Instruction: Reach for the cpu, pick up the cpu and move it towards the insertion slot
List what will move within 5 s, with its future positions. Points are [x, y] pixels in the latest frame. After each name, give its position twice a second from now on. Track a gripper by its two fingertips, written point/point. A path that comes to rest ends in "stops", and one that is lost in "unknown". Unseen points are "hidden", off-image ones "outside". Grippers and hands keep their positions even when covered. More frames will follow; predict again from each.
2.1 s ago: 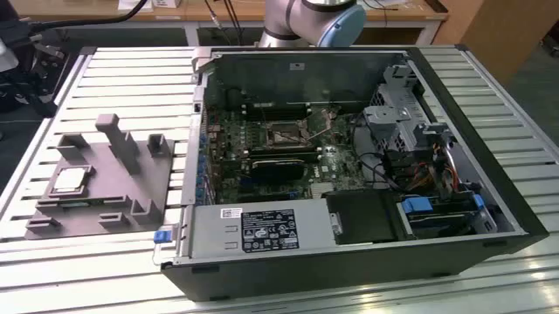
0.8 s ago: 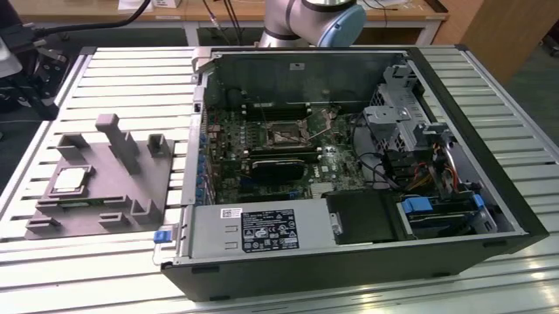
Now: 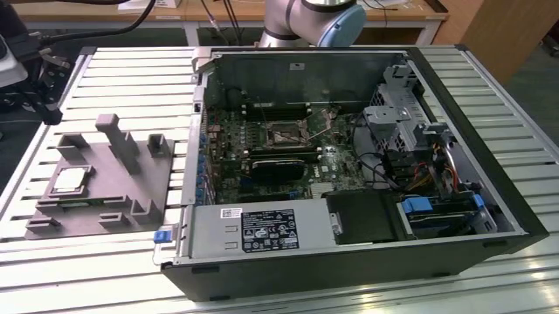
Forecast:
gripper: [63, 120]/[63, 120] [65, 123]/[65, 123] [67, 125]/[67, 125] [70, 128]/[69, 128] [72, 132]/[71, 132] [73, 134]/[73, 134] [75, 137]/[75, 137] [75, 139]/[75, 139] [75, 141]/[74, 141] stops

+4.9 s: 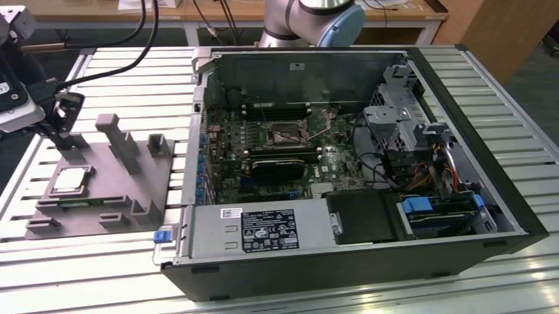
gripper: [75, 145]/[74, 145] [75, 148]/[75, 148] [75, 152]/[75, 152] [74, 155]/[74, 155] [73, 159]/[73, 159] [72, 162]/[72, 162] [70, 166]/[70, 166] [70, 169]/[70, 169] [71, 172]/[71, 172] [70, 174]/[70, 174] [72, 177]/[71, 177]

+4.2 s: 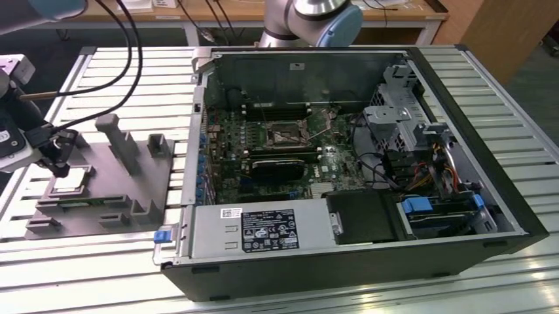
gripper: [71, 173]/[71, 173] [71, 175]/[71, 175] [72, 177]/[72, 177] [73, 179]/[73, 179] [73, 179]/[73, 179] [75, 179]/[71, 179] [81, 178]/[65, 180] [86, 177]/[58, 180] stops

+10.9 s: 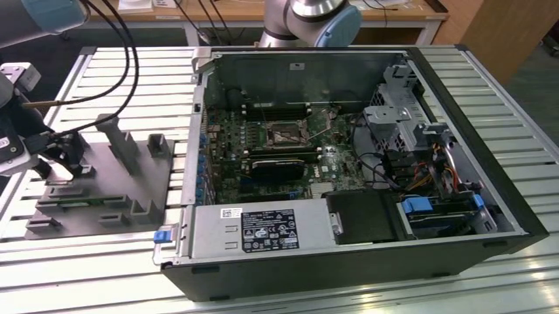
silver square CPU: [61, 173] [58, 170] [55, 166] [51, 162] [47, 158] [42, 153] [38, 149] [32, 144] [27, 138] [21, 132] [16, 127]
gripper: [84, 173]/[58, 175] [81, 170]/[55, 171] [78, 166]/[51, 168] [75, 163]/[48, 164] [71, 158]/[43, 159] [67, 153]/[38, 154] [62, 148]/[34, 149] [58, 143]/[29, 145] [54, 138]/[24, 139] [49, 132]/[18, 134] [44, 127]/[13, 128]

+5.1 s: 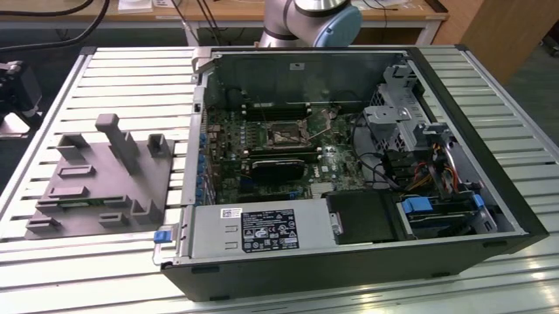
silver square CPU: [15, 126] [9, 119] [5, 113] [2, 107] hidden hidden hidden hidden hidden [2, 85] [5, 82]
gripper: [43, 125]/[12, 127] [38, 120]/[6, 121] [33, 113]/[0, 115] [27, 106]/outside [21, 99]/outside [14, 90]/outside [10, 85]/outside [11, 85]/outside [19, 85]/outside [30, 85]/outside [38, 85]/[2, 86]

